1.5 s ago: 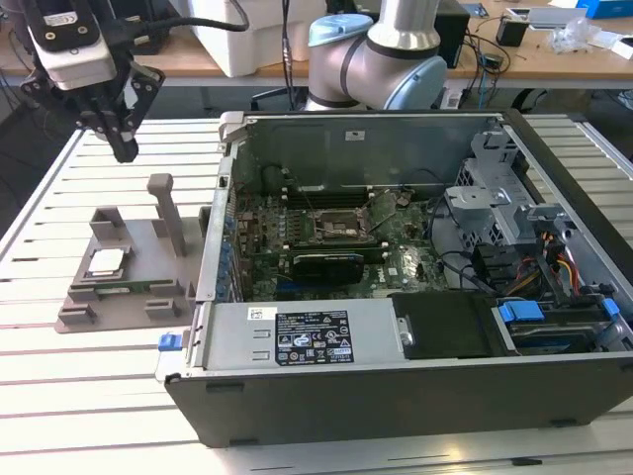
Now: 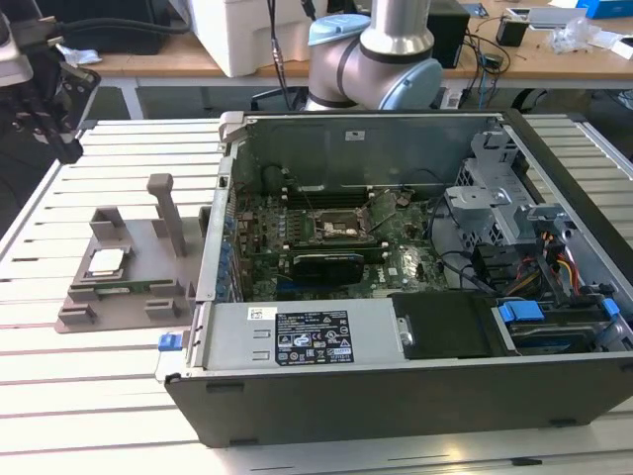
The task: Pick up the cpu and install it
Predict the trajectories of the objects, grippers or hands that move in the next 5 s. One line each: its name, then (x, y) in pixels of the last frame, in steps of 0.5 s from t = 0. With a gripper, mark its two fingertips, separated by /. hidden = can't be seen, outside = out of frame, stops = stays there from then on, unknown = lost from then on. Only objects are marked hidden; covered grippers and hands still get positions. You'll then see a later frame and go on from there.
gripper: (76, 160)/(75, 160) (59, 160)/(58, 160) (46, 161)/(46, 161) (41, 161)/(41, 161) (41, 161)/(41, 161) (50, 161)/(32, 161) (63, 159)/(16, 158) (62, 166)/(15, 166) (68, 177)/(23, 177) (71, 183)/(26, 183) (76, 185)/(31, 185)

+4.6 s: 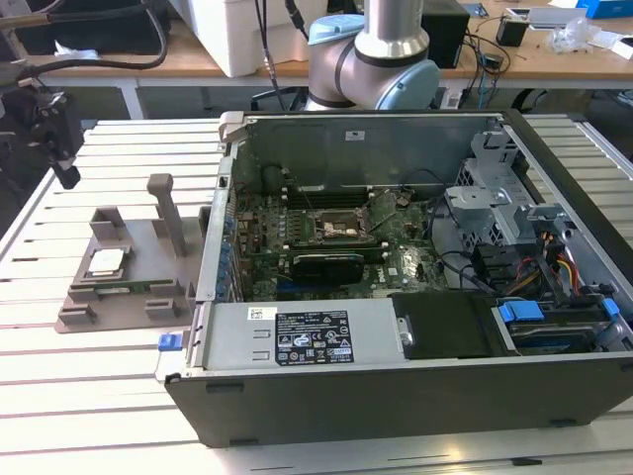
gripper: (72, 184)/(27, 184) (77, 184)/(33, 184) (81, 184)/(38, 183) (87, 190)/(45, 190) (91, 194)/(48, 196) (92, 199)/(51, 201) (95, 204)/(53, 205) (96, 208)/(56, 210) (98, 211)/(58, 213) (100, 215)/(60, 216) (101, 217)/(61, 219)

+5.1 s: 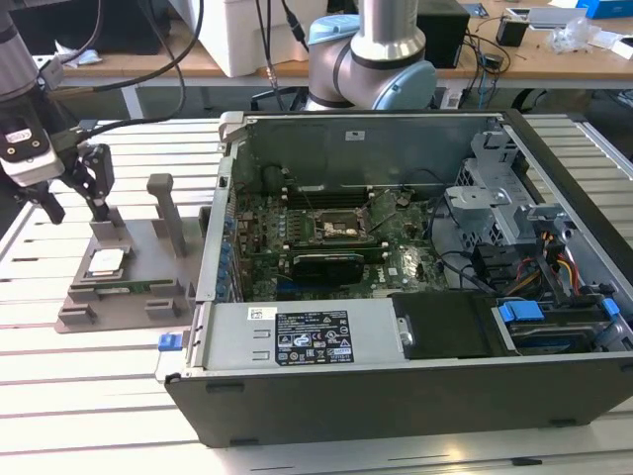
gripper: (101, 218)/(62, 220) (103, 221)/(63, 223) (104, 224)/(65, 226) (106, 227)/(67, 228) (108, 231)/(69, 233) (111, 236)/(73, 238) (114, 243)/(76, 246) (115, 245)/(77, 248) (119, 252)/(82, 256) (122, 259)/(86, 263) (122, 261)/(86, 265)

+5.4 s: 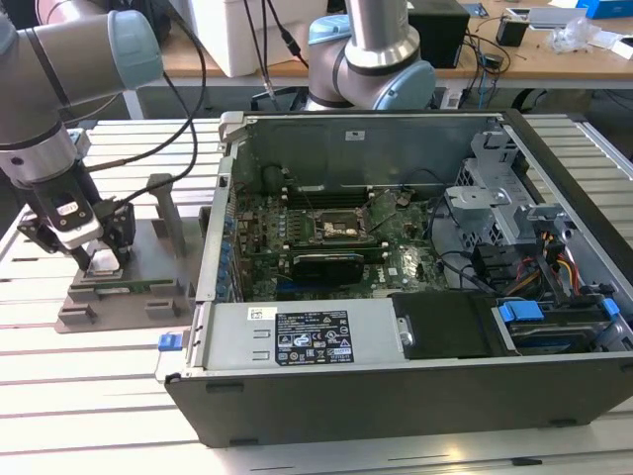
silver square CPU: (106, 261) (106, 261) (106, 261) (106, 261) (106, 261) (102, 257) (98, 251) (94, 245) (90, 239) (87, 233) (82, 225)
gripper: (122, 263)/(87, 266) (123, 264)/(88, 267) (122, 264)/(90, 267) (122, 264)/(90, 267) (122, 264)/(90, 268) (120, 261)/(88, 264) (116, 253)/(83, 256) (114, 248)/(80, 251) (111, 243)/(77, 246) (108, 236)/(73, 239) (103, 228)/(68, 231)

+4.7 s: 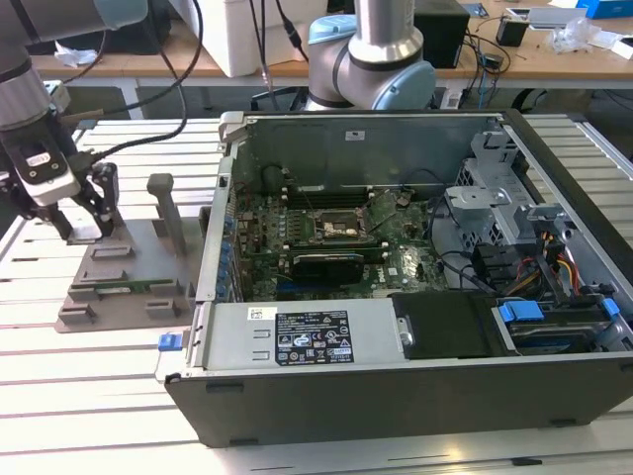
silver square CPU: (85, 231) (80, 221) (74, 211) (69, 202) (63, 192) (57, 182) (51, 172) (48, 162) (58, 157) (69, 152) (79, 147)
gripper: (106, 233)/(71, 236) (102, 225)/(67, 229) (98, 218)/(62, 221) (95, 211)/(58, 214) (88, 198)/(50, 201) (82, 186)/(43, 189) (78, 178)/(38, 181) (70, 162)/(29, 165) (64, 150)/(22, 153) (66, 150)/(24, 153) (88, 149)/(46, 153)

